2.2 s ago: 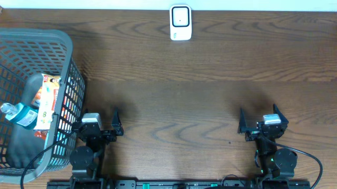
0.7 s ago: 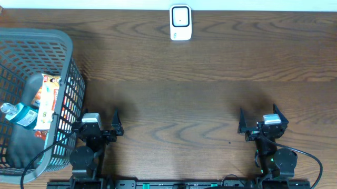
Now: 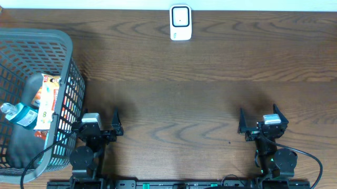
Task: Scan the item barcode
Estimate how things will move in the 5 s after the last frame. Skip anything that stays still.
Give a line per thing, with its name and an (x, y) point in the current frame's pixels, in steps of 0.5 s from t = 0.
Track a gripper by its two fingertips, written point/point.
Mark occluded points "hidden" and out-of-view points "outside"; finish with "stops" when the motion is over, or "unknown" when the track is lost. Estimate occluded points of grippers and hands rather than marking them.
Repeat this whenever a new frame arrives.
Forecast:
robot's left gripper: (88, 110)/(115, 109) (88, 110)/(115, 109) (88, 110)/(115, 109) (88, 111)/(116, 111) (91, 107)/(119, 109) (91, 93)/(120, 95) (92, 72)/(122, 75) (79, 67)/(110, 65) (52, 55)/(88, 46) (24, 52)/(63, 37) (2, 56)/(40, 36)

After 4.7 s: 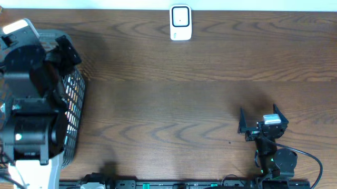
robot's left gripper: (20, 52)/(58, 36) outside/(21, 40) outside outside outside/(5, 100) (5, 132)/(12, 105) (7, 130)/(14, 104) (11, 129)/(19, 108) (6, 124)/(13, 106) (3, 133)/(3, 102) (23, 127)/(14, 102)

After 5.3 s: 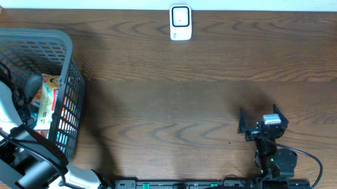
blue mouthwash bottle: (24, 117) (23, 119) (22, 116) (26, 86) (55, 52) (144, 58) (190, 80) (199, 84) stops
robot's left gripper: (26, 128)/(20, 108) (19, 121)/(19, 115) (18, 121)/(19, 114) (2, 97)/(2, 88) (51, 62)/(53, 54) (140, 62)/(146, 57) (186, 82)/(193, 81) (197, 91)/(204, 92) (195, 89)/(204, 91) (194, 88)/(204, 89) (183, 79)/(203, 83)

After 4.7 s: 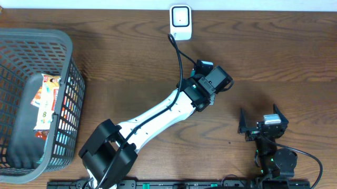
yellow and white snack bag: (52, 102) (52, 102) (52, 102) (52, 102) (52, 102) (40, 93) (34, 91) (43, 101) (44, 101) (44, 102) (40, 97)
red candy bar: (46, 117) (46, 117) (46, 117) (46, 117) hidden hidden hidden (27, 124) (23, 130) stops
robot's left gripper: (194, 88)/(204, 89) (158, 55)/(186, 58) (10, 67)/(36, 41) (20, 98)/(38, 76) (45, 109)/(62, 93) (56, 99)/(57, 98) (6, 77)/(9, 75) (7, 82)/(13, 75) (15, 111)/(32, 91) (38, 114)/(51, 100) (48, 98)/(49, 97)

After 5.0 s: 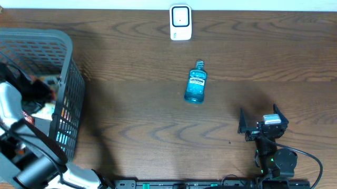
yellow and white snack bag: (40, 97) (1, 66) (64, 57) (127, 47) (161, 72) (171, 84) stops
robot's left gripper: (48, 98)/(49, 97) outside (31, 43)/(31, 41) (130, 46)/(131, 45) (164, 73)/(165, 72) (171, 84)/(172, 84) (164, 87)/(178, 82) (118, 51)/(146, 42) (17, 78)/(42, 49) (10, 118)/(6, 88) (30, 119)/(27, 95)

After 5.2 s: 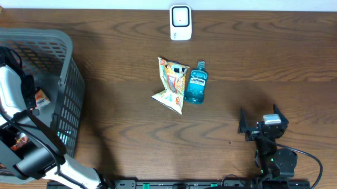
small orange and white packet: (38, 98) (38, 98) (38, 99) hidden hidden hidden (61, 37) (141, 62) (222, 87) (216, 93) (216, 92)
robot's left gripper: (30, 116)/(27, 93) (34, 115)/(31, 91) (33, 113)/(31, 89) (37, 110)/(36, 97) (35, 103)/(35, 101) outside (116, 35)/(118, 36) (195, 59)/(197, 60) (218, 85)/(220, 85) (207, 85)/(224, 85) (167, 39)/(191, 42)

